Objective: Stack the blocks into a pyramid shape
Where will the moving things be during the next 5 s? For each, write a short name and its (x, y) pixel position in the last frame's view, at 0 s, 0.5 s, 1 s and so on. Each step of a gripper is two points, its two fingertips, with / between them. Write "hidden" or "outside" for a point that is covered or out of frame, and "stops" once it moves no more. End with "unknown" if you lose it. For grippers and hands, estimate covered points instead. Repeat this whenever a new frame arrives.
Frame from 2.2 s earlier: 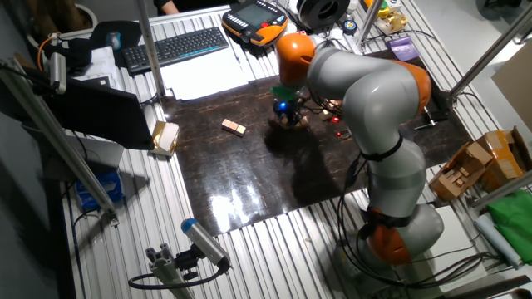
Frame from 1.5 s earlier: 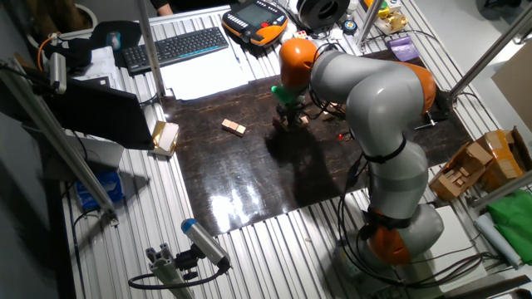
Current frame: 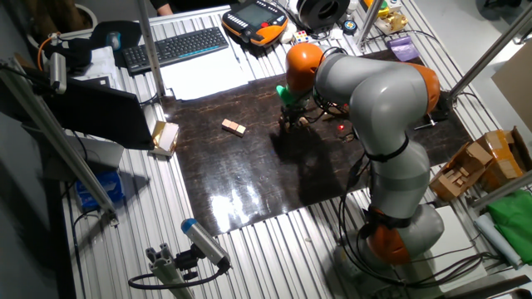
gripper: (284, 122)/(288, 129) (283, 118)/(288, 128) (272, 115)/(279, 126) (260, 120)/(269, 128) (258, 121)/(267, 128) (257, 122)/(267, 127) (257, 123)/(268, 126) (258, 124)/(267, 125) (245, 125)/(257, 125) (235, 127)/(247, 128) (234, 129)/(245, 131)

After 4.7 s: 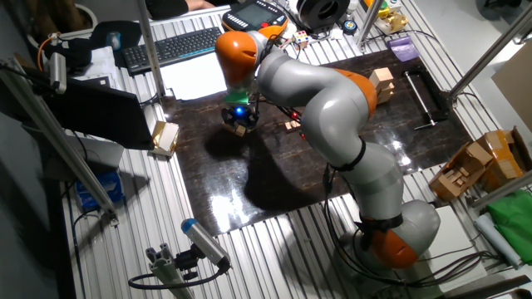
small wooden cube: (240, 130) (240, 130) (240, 130) (240, 130) (241, 130) (241, 130) (247, 127) (259, 121) (265, 121) stops
gripper: (235, 128)/(246, 129) (234, 130)/(245, 132) (234, 132)/(245, 133) (233, 131)/(244, 133) (234, 130)/(246, 131) (237, 130)/(245, 131) (243, 125)/(250, 125) (254, 121)/(261, 120) (262, 122)/(269, 120) stops

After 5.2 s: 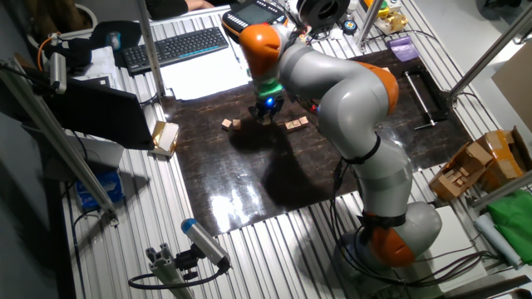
small wooden cube: (265, 120) (277, 112) (292, 113) (298, 114) (300, 116) (301, 119) stops
gripper: (263, 120)/(270, 118) (276, 116)/(282, 113) (289, 117)/(295, 114) (294, 117)/(301, 114) (296, 119)/(302, 116) stops

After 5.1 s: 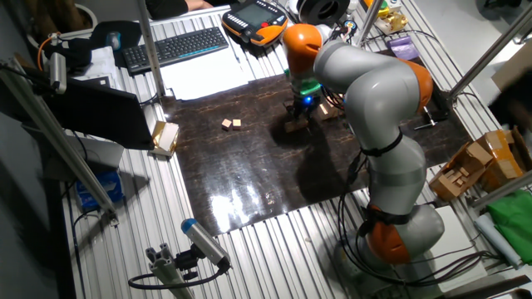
gripper: (295, 120)/(306, 115) (286, 114)/(297, 111) (274, 113)/(286, 111) (261, 116)/(273, 115) (254, 118)/(265, 118) (253, 120)/(265, 119) (254, 120)/(265, 118) (246, 122)/(258, 120) (235, 125)/(248, 124) (231, 126)/(244, 126) (230, 126)/(243, 126)

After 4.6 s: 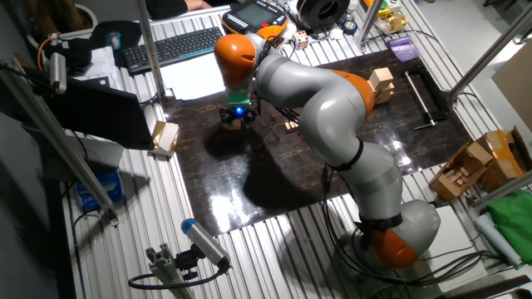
small wooden cube: (237, 125) (237, 125) (237, 125) (237, 125) (237, 125) (237, 125) (240, 124) (253, 121) (263, 119) (270, 119) (278, 120)
gripper: (231, 126)/(244, 126) (230, 126)/(243, 126) (230, 126)/(243, 126) (231, 127)/(244, 126) (230, 126)/(243, 126) (232, 125)/(242, 124) (235, 124)/(243, 124) (246, 120)/(253, 121) (259, 119)/(266, 121) (269, 120)/(275, 122) (273, 120)/(279, 124)

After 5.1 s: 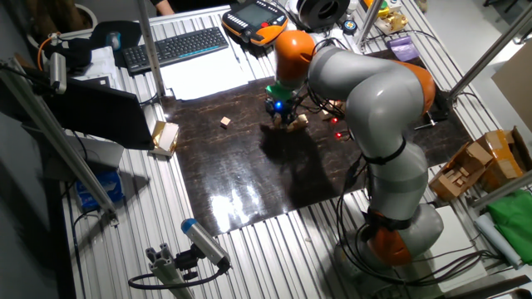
small wooden cube: (278, 120) (274, 120) (274, 121) (278, 121) (285, 119) (289, 120) (292, 121) stops
gripper: (273, 121)/(279, 124) (270, 121)/(275, 125) (270, 120)/(274, 125) (275, 120)/(279, 125) (282, 118)/(286, 123) (286, 119)/(290, 124) (288, 120)/(292, 125) (289, 120)/(293, 126) (290, 120)/(293, 125) (290, 119)/(294, 126) (288, 116)/(292, 124)

